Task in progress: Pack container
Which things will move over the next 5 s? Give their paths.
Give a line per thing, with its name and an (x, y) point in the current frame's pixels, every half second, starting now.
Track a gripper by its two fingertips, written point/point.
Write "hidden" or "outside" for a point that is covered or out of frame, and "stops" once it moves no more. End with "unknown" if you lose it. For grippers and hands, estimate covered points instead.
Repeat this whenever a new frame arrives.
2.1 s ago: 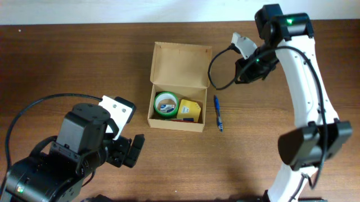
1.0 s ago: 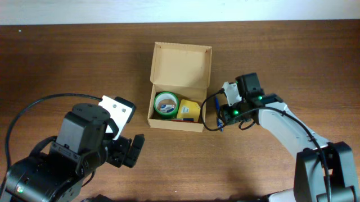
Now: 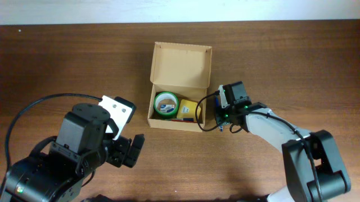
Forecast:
blue pen: (218, 113) (220, 113) (221, 114) (221, 105) (217, 79) (198, 96) (180, 113) (181, 114) stops
robot's right gripper: (215, 115)/(225, 113) (219, 114)/(222, 113) (220, 113)/(221, 113) (223, 102)/(223, 102) (216, 80)/(216, 80) (182, 102)/(182, 102) (179, 113)/(179, 113) (180, 116)/(180, 115) (181, 122)/(181, 111) (179, 115)/(180, 109) (173, 85)/(173, 85)

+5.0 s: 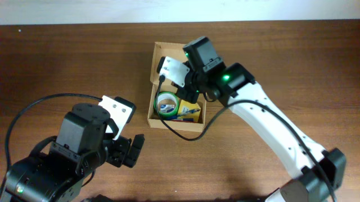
cardboard box with hinged lid: (179, 87) (179, 87) (179, 87) (179, 87) (179, 87) (179, 87) (179, 87) (179, 87) (179, 92) (177, 107) (177, 107)
robot's left gripper: (107, 122)/(142, 138) (108, 120)/(143, 136) (100, 84)/(138, 92) (109, 60)/(136, 61) (142, 59)/(142, 59) (142, 52)/(142, 52) (154, 58)/(154, 58) (165, 57)/(165, 57) (165, 60)/(165, 60) (160, 64)/(160, 64) (153, 75)/(153, 75)
robot's right gripper: (173, 85)/(173, 85) (213, 71)/(213, 71) (239, 70)/(239, 70) (233, 70)/(233, 70) (226, 70)/(226, 70) (216, 68)/(216, 68) (215, 69)/(215, 69) (207, 66)/(207, 66) (201, 67)/(201, 67) (197, 93)/(197, 93) (206, 99)/(206, 99)

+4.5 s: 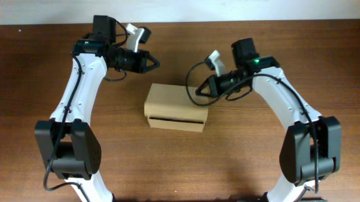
robot's left gripper: (160, 64)/(160, 64) (153, 75)/(153, 75) (159, 97)/(159, 97) (160, 113)/(160, 113) (159, 114)/(159, 114) (146, 124)/(146, 124) (128, 132)/(155, 152) (129, 133)/(155, 153) (94, 135)/(129, 148) (102, 138)/(133, 145) (108, 141)/(137, 148)
robot's right gripper: (197, 93)/(197, 93) (206, 99)/(206, 99) (199, 115)/(199, 115) (200, 122)/(200, 122) (204, 125)/(204, 125) (225, 127)/(225, 127) (230, 162)/(253, 139) stops

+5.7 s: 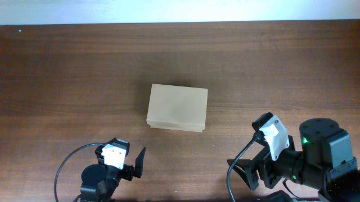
robot's right gripper: (230, 162)/(253, 139) (230, 162)/(253, 139) (232, 166)/(256, 142) (232, 155)/(258, 134) (226, 156)/(249, 140) (223, 158)/(246, 143) stops

